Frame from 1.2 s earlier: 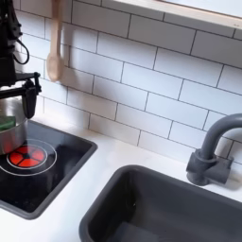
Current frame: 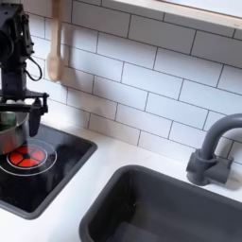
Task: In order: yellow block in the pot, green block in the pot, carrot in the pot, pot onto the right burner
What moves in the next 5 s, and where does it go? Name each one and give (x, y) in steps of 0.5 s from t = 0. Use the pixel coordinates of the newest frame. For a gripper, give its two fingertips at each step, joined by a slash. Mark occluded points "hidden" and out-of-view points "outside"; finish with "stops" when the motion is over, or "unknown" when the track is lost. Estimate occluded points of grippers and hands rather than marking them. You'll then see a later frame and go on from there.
steel pot: (8, 126) (8, 126) (7, 126) (5, 126) (5, 130) (8, 133) (19, 136) (30, 140) (45, 142) (48, 144) (48, 144)
green block: (7, 124) (7, 124) (6, 123) (4, 122) (3, 127) (6, 132) (28, 135) (46, 139) (61, 141) (67, 143) (67, 143)
yellow block: hidden hidden hidden hidden hidden hidden (18, 130) (28, 132) (46, 133) (54, 137) (54, 137)
orange toy carrot: hidden hidden hidden hidden hidden hidden (5, 130) (11, 132) (26, 134) (33, 143) (33, 143)
gripper: (1, 129)/(32, 129) (2, 130)/(31, 132) outside/(21, 137) (3, 139)/(13, 140) (15, 141)/(17, 141) (31, 146)/(33, 147) (53, 152)/(54, 152) (70, 160)/(71, 160) (69, 167)/(80, 172) (25, 126)/(56, 136) (7, 103)/(39, 111)

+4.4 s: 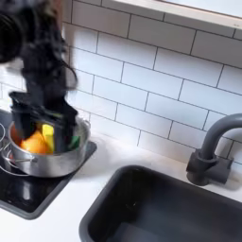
gripper: (34, 137)/(62, 146) (11, 111)/(43, 119) outside/(27, 67) outside/(21, 48) outside/(22, 40) outside/(15, 0) outside outside outside outside outside

